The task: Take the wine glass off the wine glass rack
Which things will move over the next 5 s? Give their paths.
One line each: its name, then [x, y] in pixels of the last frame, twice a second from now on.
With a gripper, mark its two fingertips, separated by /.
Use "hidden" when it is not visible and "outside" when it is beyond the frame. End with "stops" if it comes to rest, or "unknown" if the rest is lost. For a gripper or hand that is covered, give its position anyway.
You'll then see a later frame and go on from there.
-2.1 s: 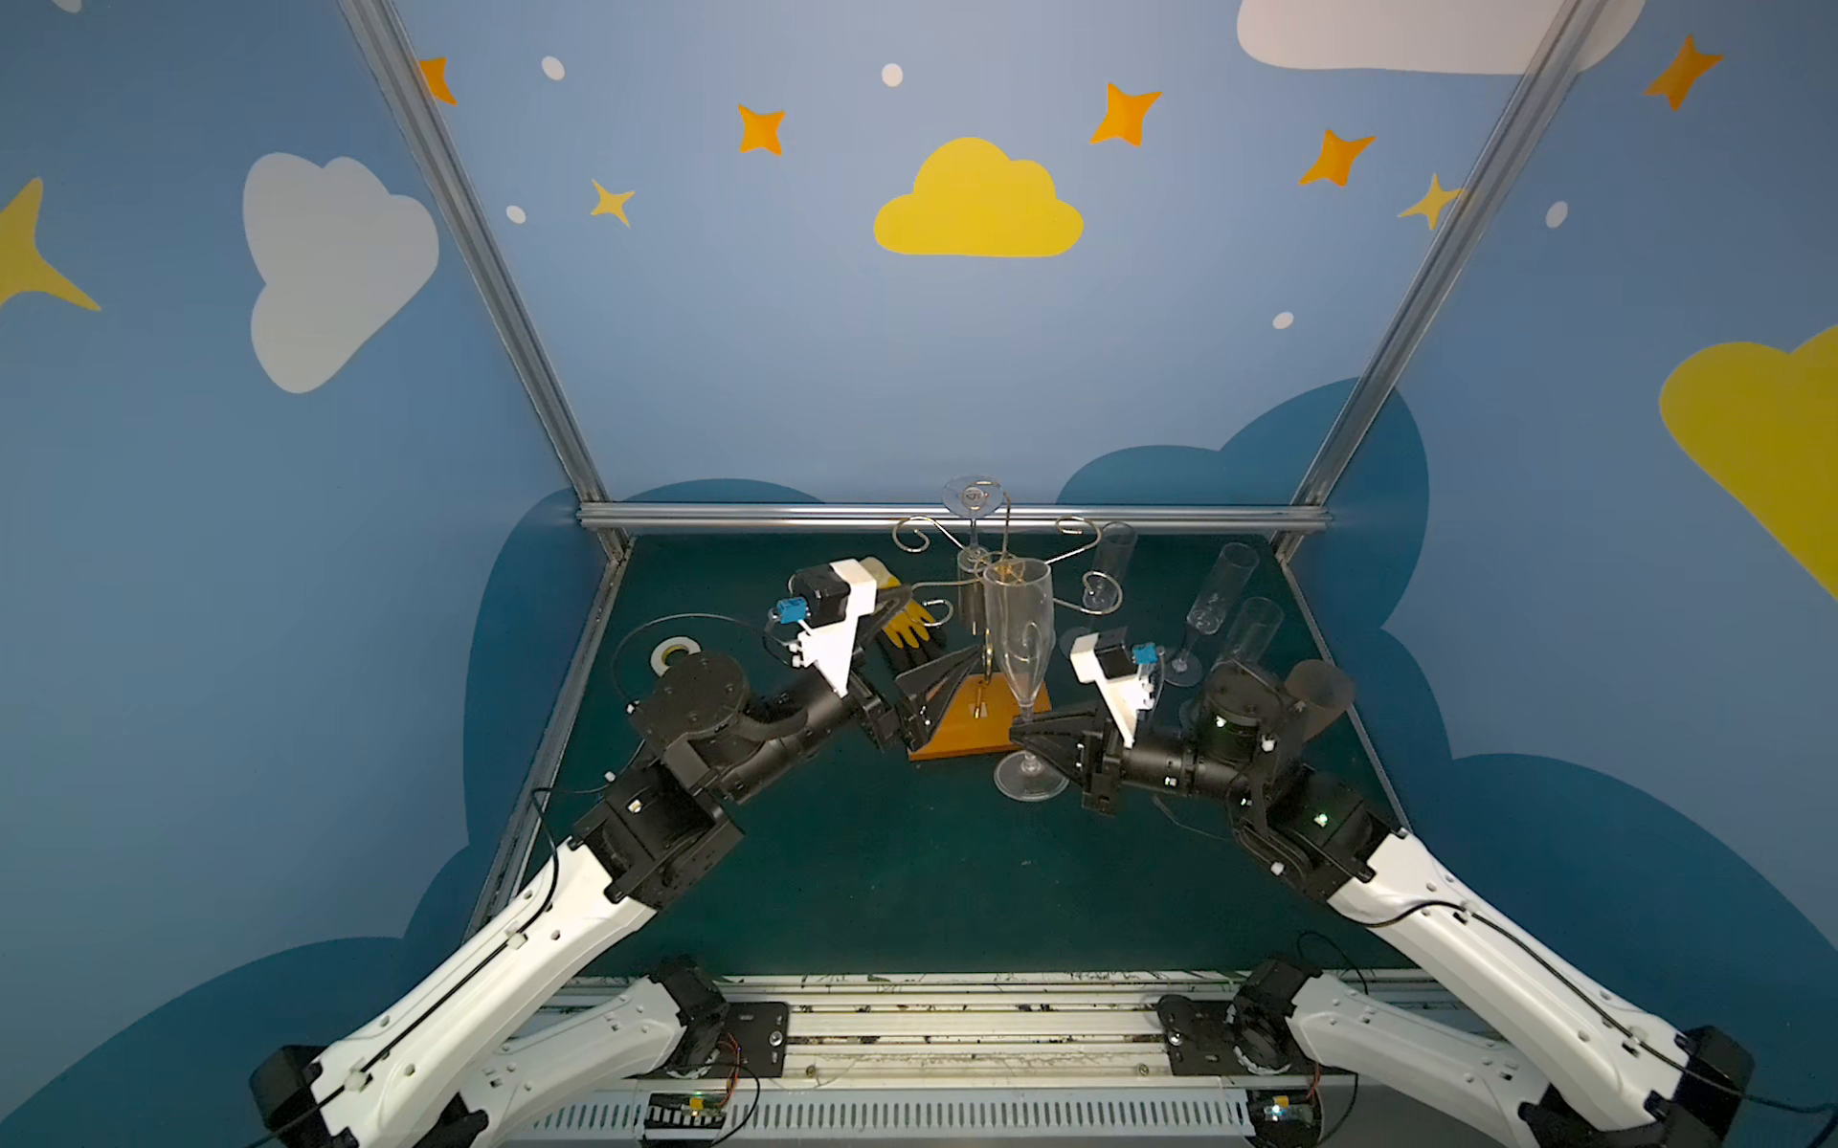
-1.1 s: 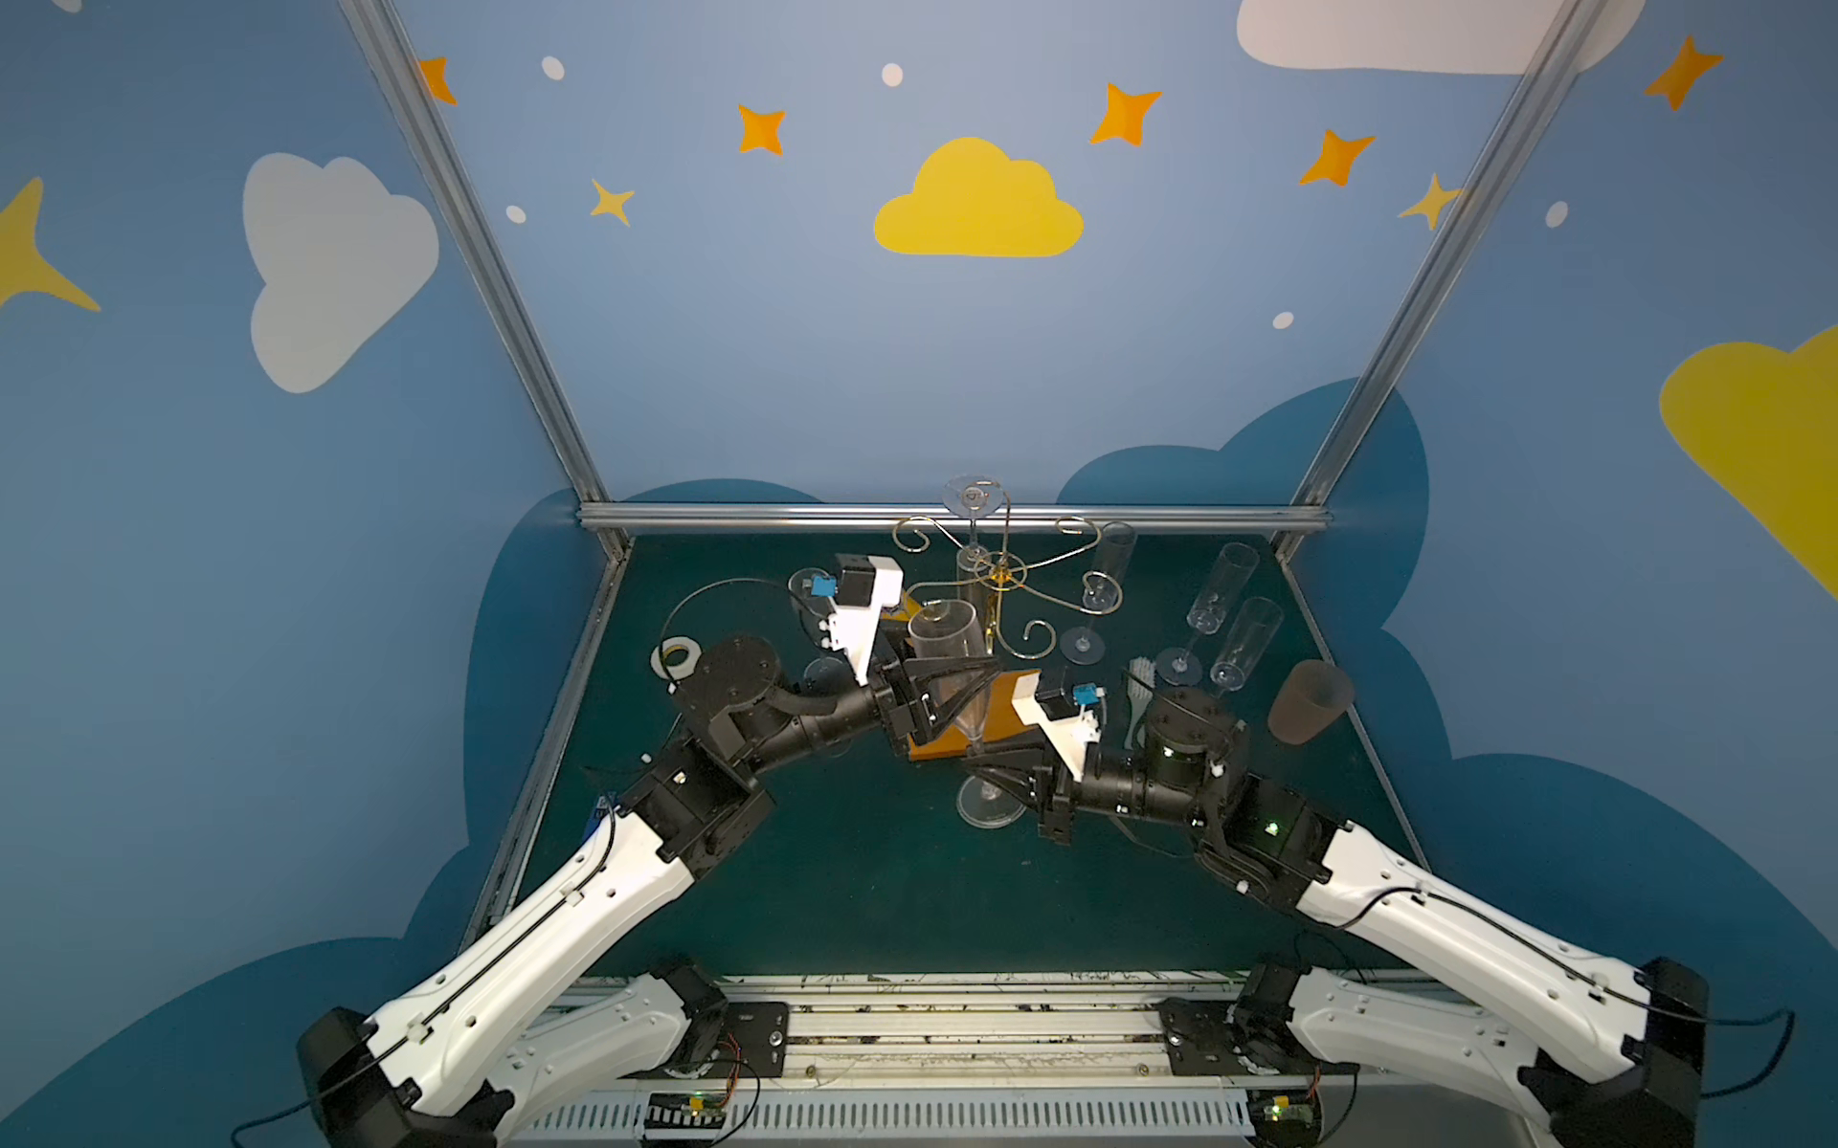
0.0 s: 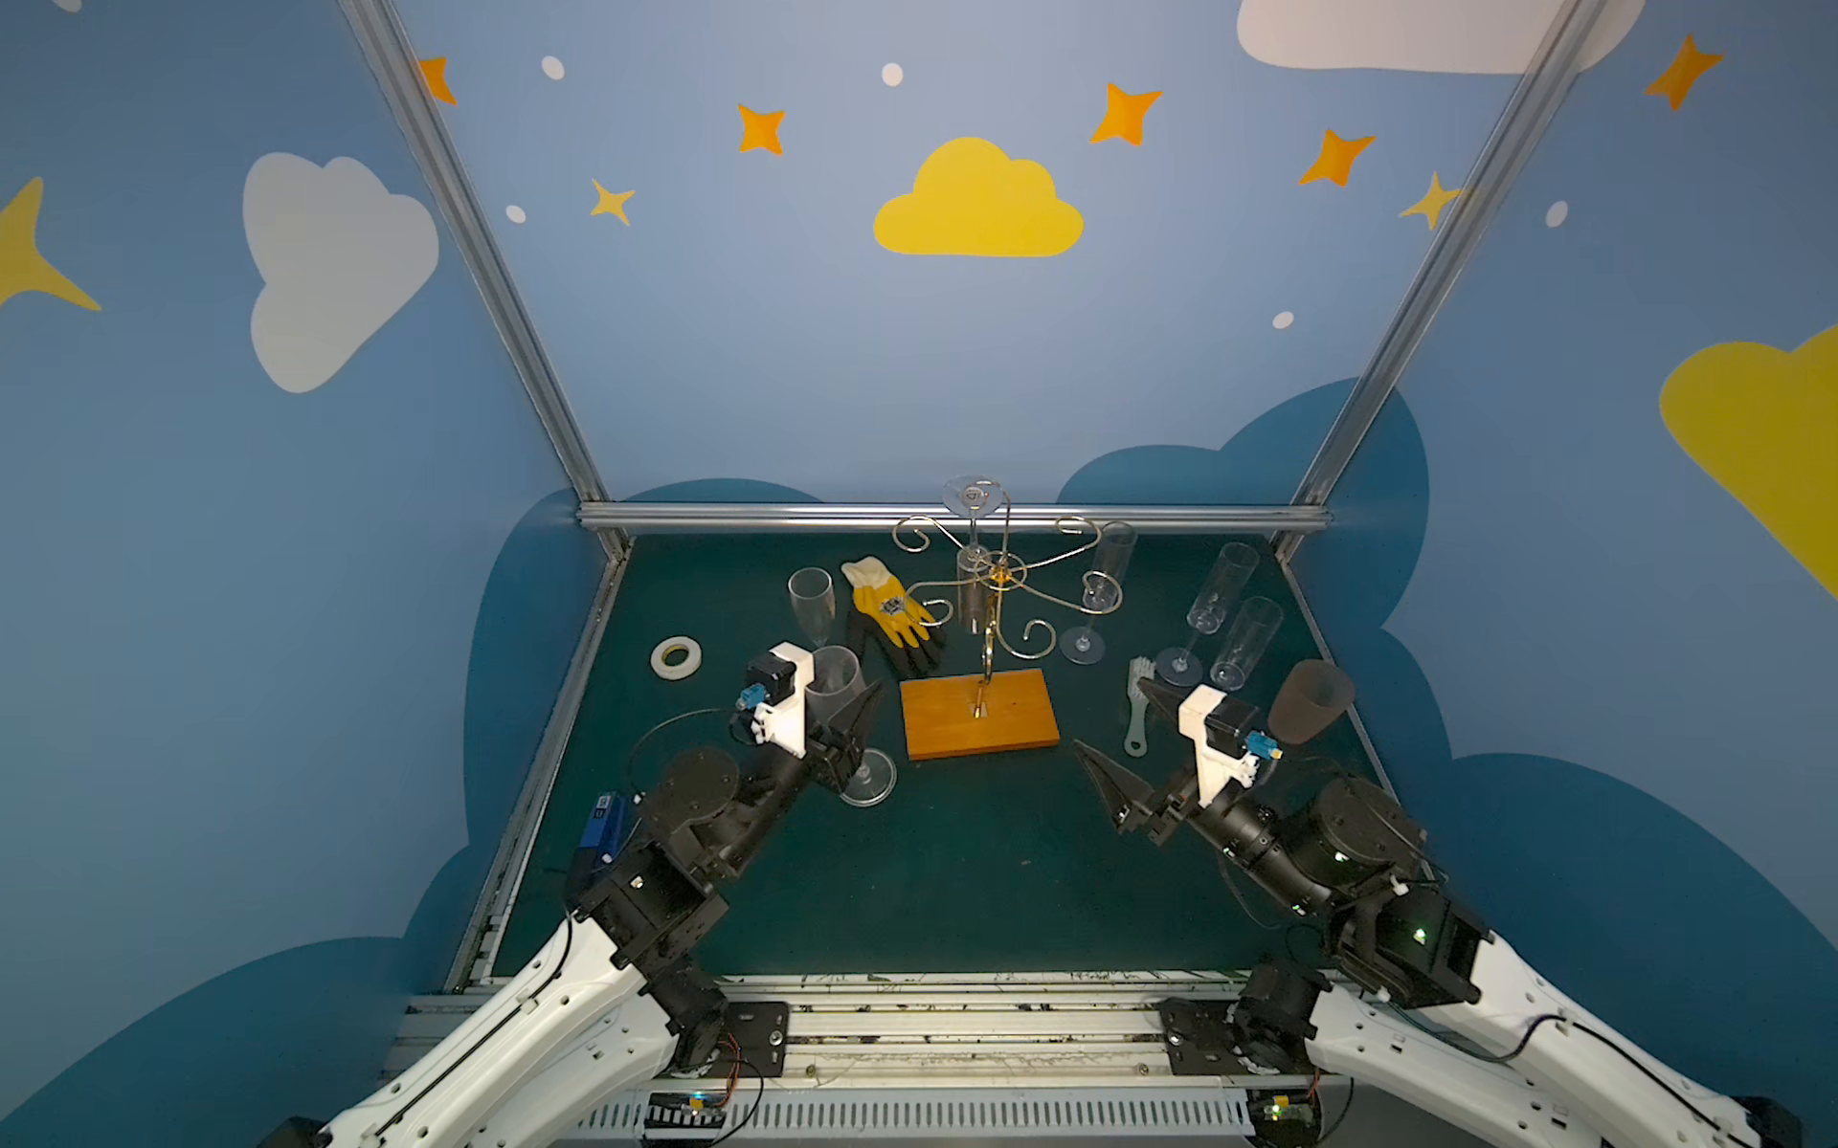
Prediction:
clear champagne flute: [847, 720] [830, 709] [853, 686] stops
left gripper: [841, 683]/[882, 683] [813, 678]/[853, 681] [836, 660]/[873, 663] [849, 660]/[887, 663] [848, 661]/[889, 664] [835, 663]/[897, 667] [820, 663]/[892, 669] [790, 660]/[865, 667] [775, 608]/[847, 613] [802, 517]/[857, 518] [885, 465]/[916, 461]
right gripper: [1074, 740]/[1140, 680] [1099, 744]/[1168, 693] [1095, 749]/[1164, 697] [1099, 752]/[1168, 697] [1104, 752]/[1171, 698] [1109, 752]/[1178, 700] [1110, 751]/[1179, 698] [1108, 749]/[1177, 695] [1113, 745]/[1182, 693] [1123, 739]/[1193, 690] [1132, 739]/[1204, 690]

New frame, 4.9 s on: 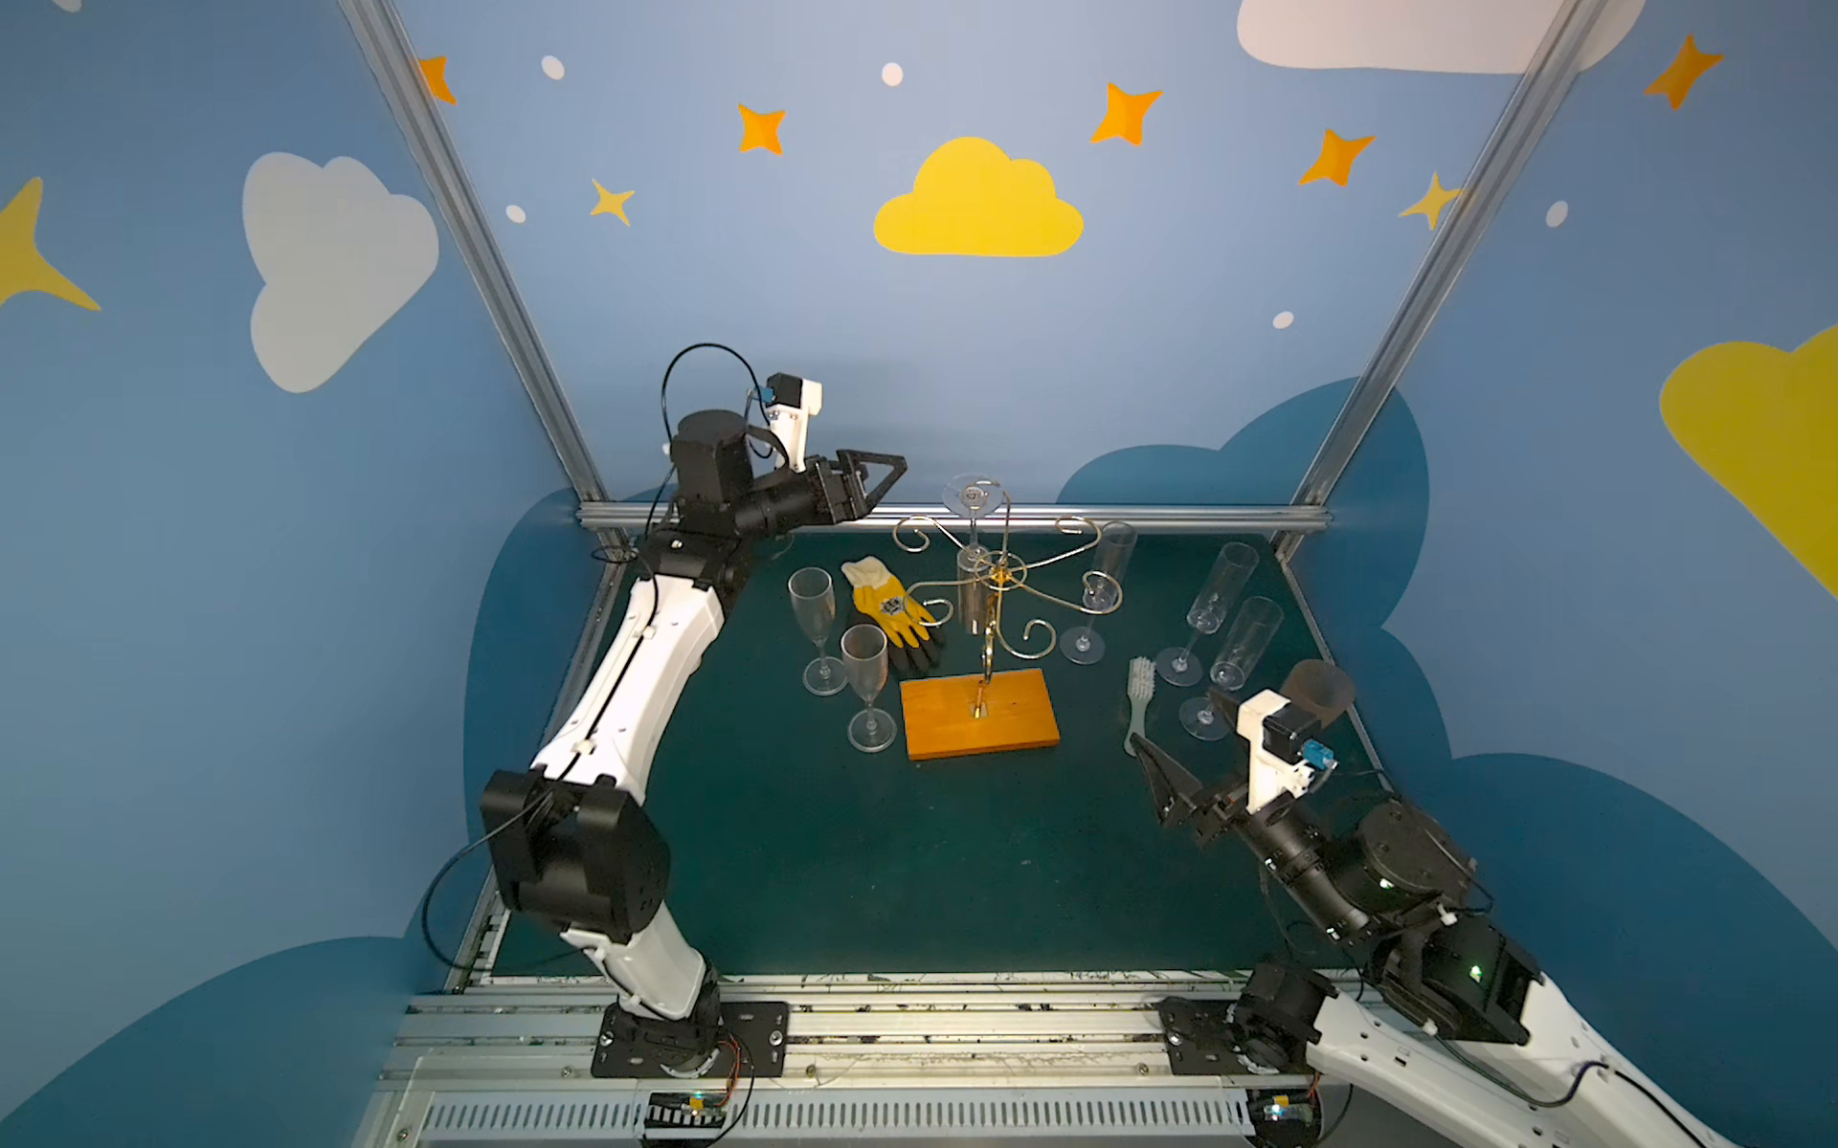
clear straight-sided flute: [974, 560] [974, 560] [979, 560] [979, 560] [979, 560] [974, 544] [967, 530] [965, 522] [974, 517] [983, 511] [988, 512]
left gripper: [873, 456]/[908, 459] [919, 488]/[939, 465] [939, 498]/[954, 470] [954, 492]/[961, 478] [959, 493]/[962, 487] [959, 492]/[962, 486] [956, 486]/[959, 480] [954, 474]/[956, 468] [962, 468]/[965, 462] stops

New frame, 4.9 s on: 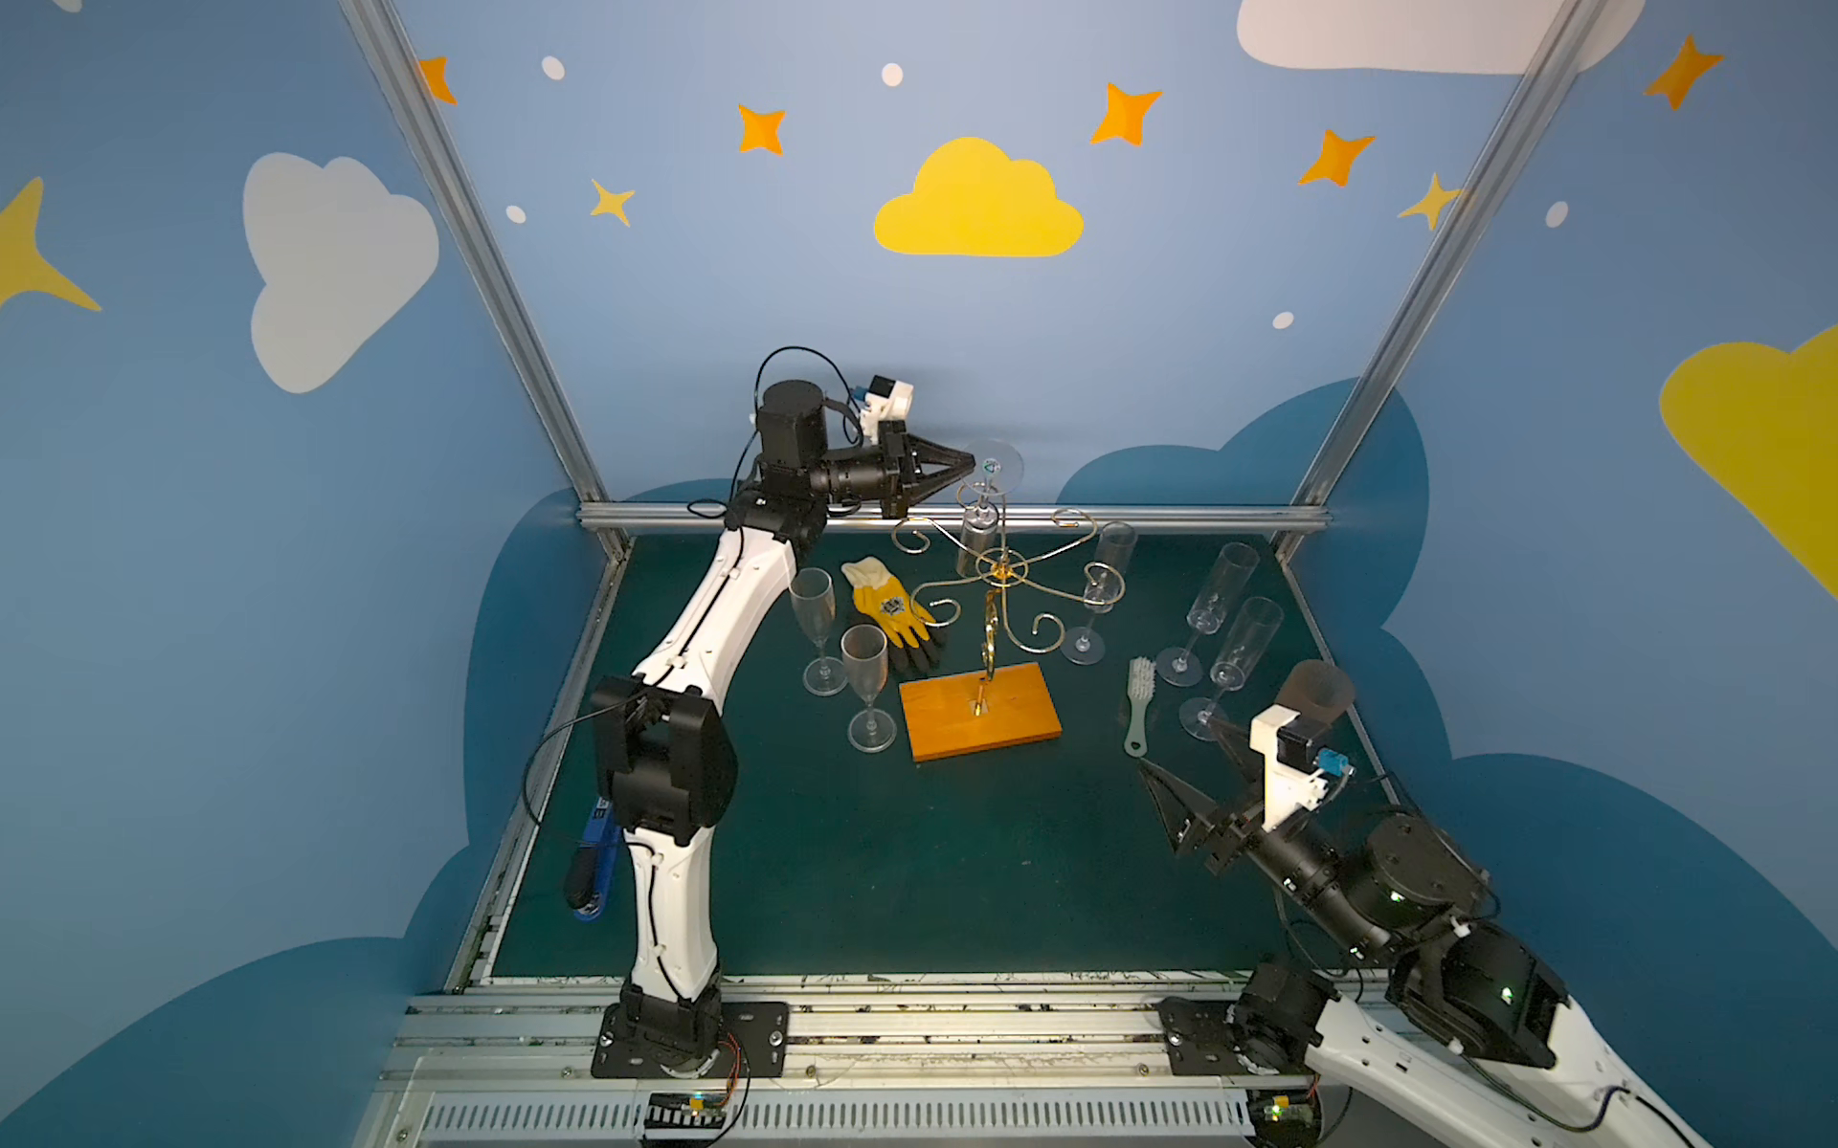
clear straight-sided flute: [988, 511] [988, 517] [965, 522] [916, 494] [879, 456] [876, 468] [933, 468] [980, 480] [1011, 490] [1020, 500] [1007, 521]
left gripper: [974, 465]/[976, 459] [974, 471]/[976, 465] [951, 476]/[954, 471] [908, 453]/[910, 448] [890, 448]/[893, 442] [916, 528]/[919, 534] [976, 626]/[979, 631] [1003, 647]/[1006, 655] [1018, 658]/[1022, 674] [993, 629]/[1024, 691] [938, 580]/[1010, 673]
right gripper: [1137, 758]/[1212, 709] [1140, 761]/[1212, 712] [1143, 769]/[1215, 717] [1143, 735]/[1221, 697] [1126, 637]/[1206, 606] [1083, 548]/[1149, 514] [1008, 560]/[1057, 525] [1004, 596]/[1028, 574] [1002, 619]/[1010, 607] [1005, 627]/[1011, 619] [1001, 642]/[1007, 634]

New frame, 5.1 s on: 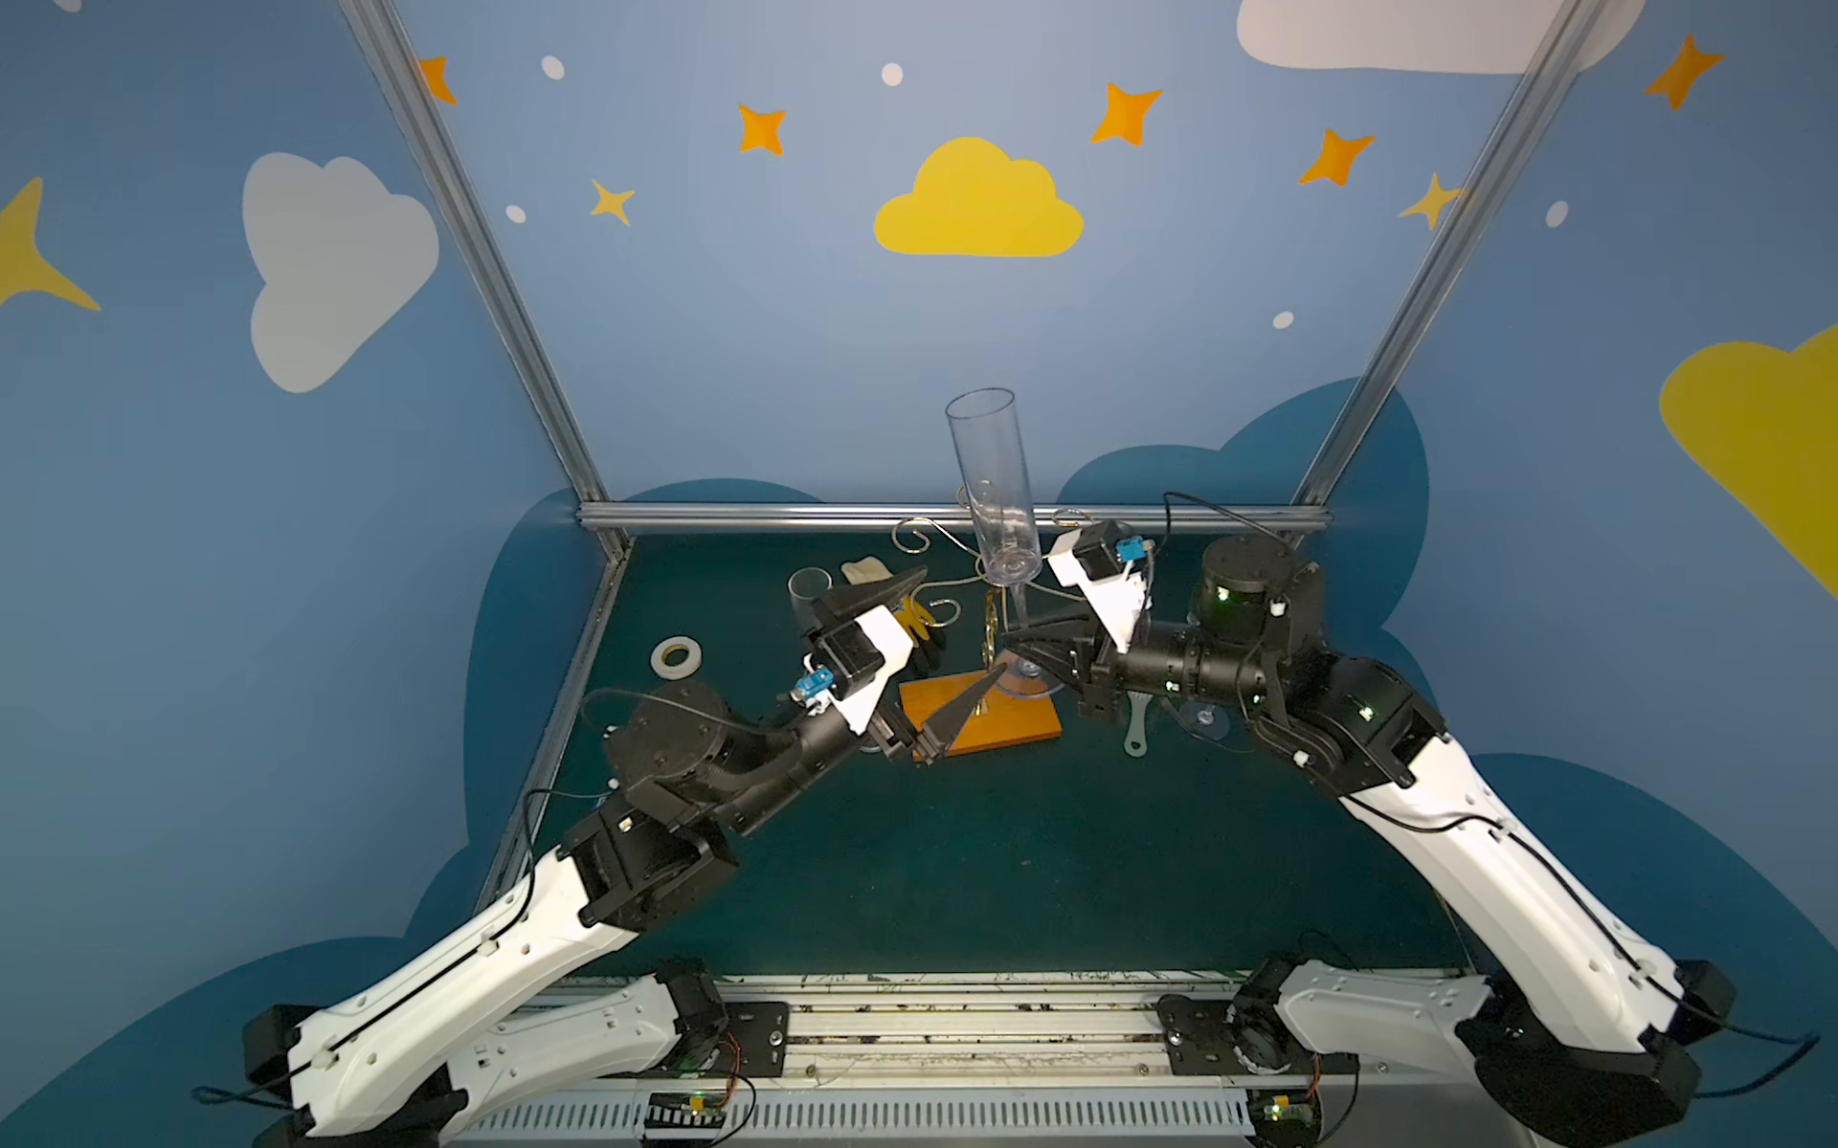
clear straight-sided flute: [1002, 525] [962, 614] [925, 664] [904, 697] [895, 710] [863, 735] [842, 748] [844, 752] [859, 755] stops
left gripper: [928, 571]/[1005, 666] [876, 571]/[956, 657] [874, 575]/[946, 631] [892, 601]/[937, 623] [889, 615]/[927, 632] [858, 654]/[897, 669] [837, 688]/[881, 696] [830, 715]/[876, 720] [841, 720]/[885, 726] stops
right gripper: [999, 646]/[1005, 637] [971, 709]/[976, 700] [953, 748]/[959, 739] [940, 768]/[946, 759] [934, 781]/[945, 761] [952, 784]/[991, 703] [1044, 747]/[1109, 664] [1097, 717]/[1172, 651] [1080, 717]/[1157, 649] stops

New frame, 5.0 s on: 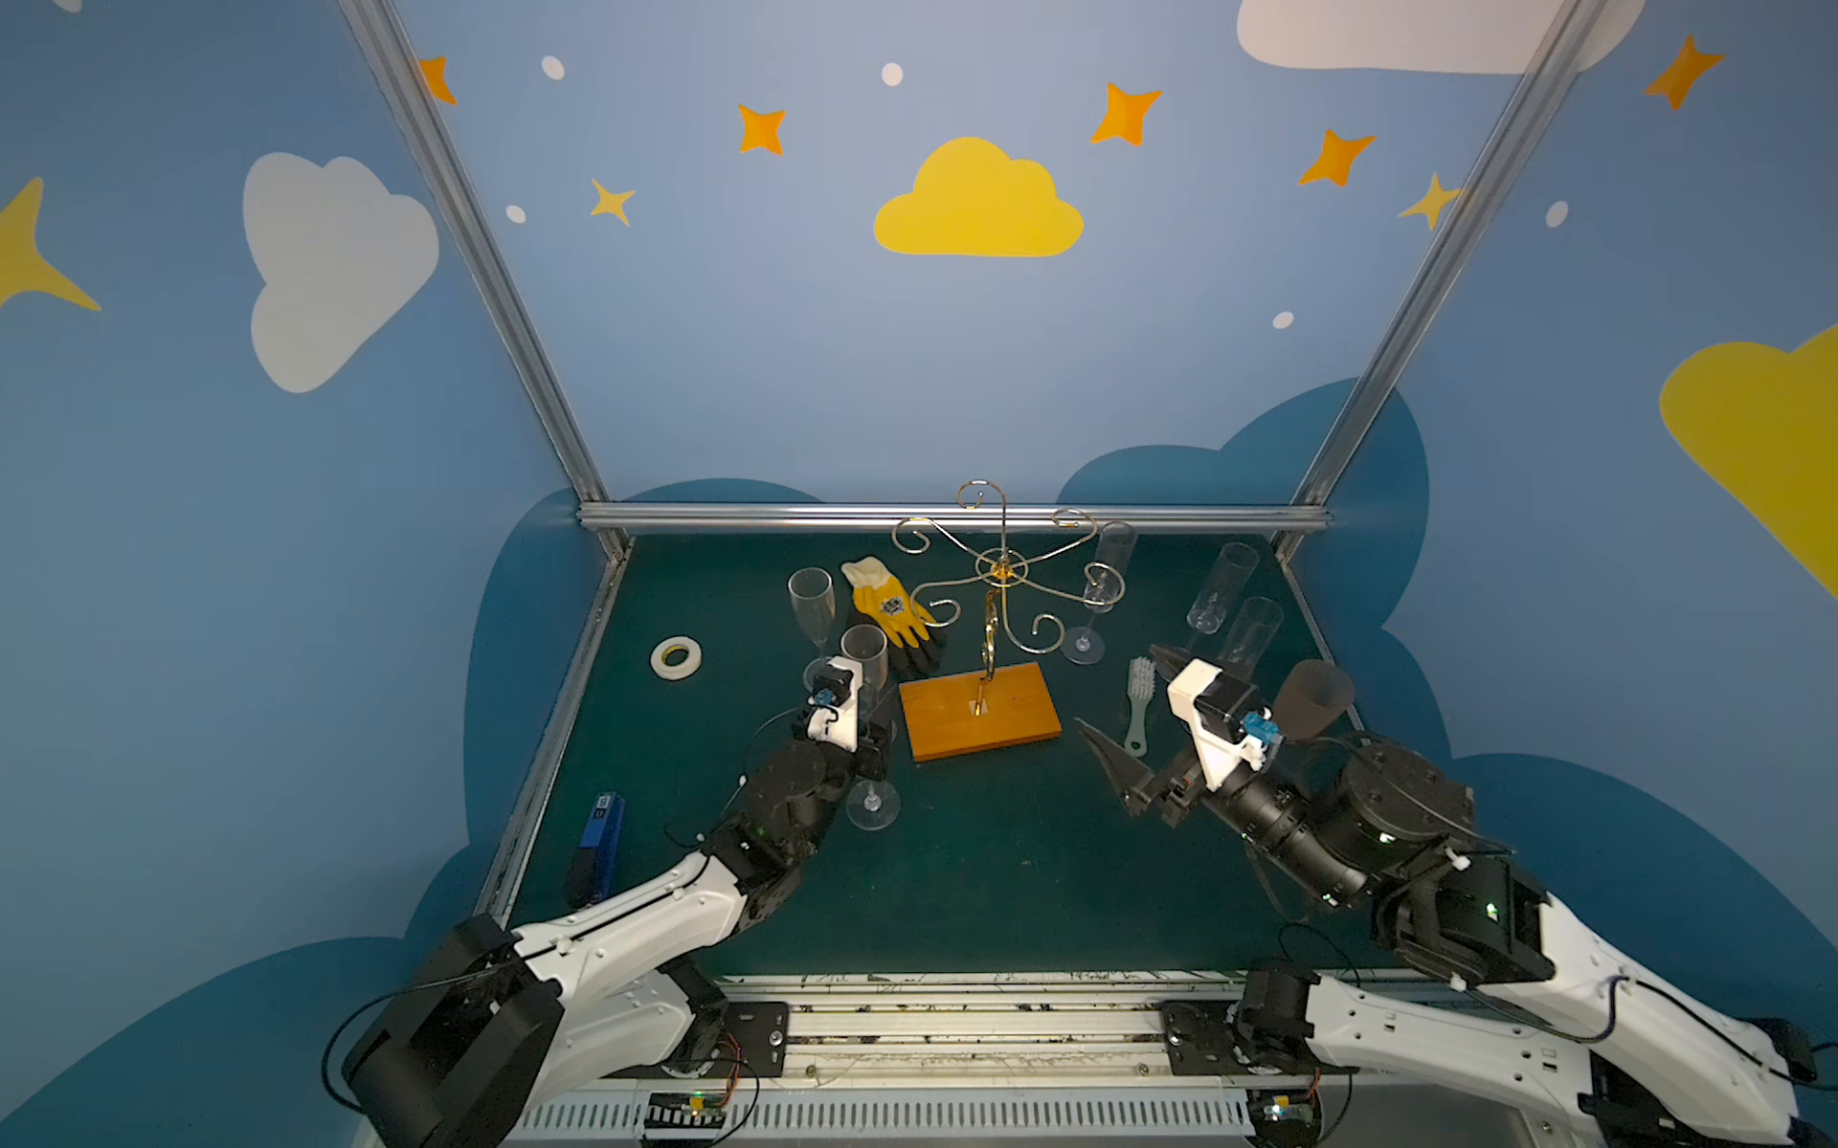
left gripper: [847, 729]/[890, 732] [830, 724]/[892, 727] [808, 717]/[889, 720] [748, 712]/[847, 713] [682, 730]/[785, 727] [666, 723]/[764, 723] [684, 709]/[775, 709] stops
right gripper: [1074, 720]/[1149, 649] [1087, 720]/[1163, 652] [1100, 722]/[1178, 659] [1116, 740]/[1197, 684] [1138, 746]/[1222, 713] [1131, 717]/[1215, 709] [1126, 689]/[1206, 686] [1134, 700]/[1215, 695] [1150, 705]/[1231, 701] stops

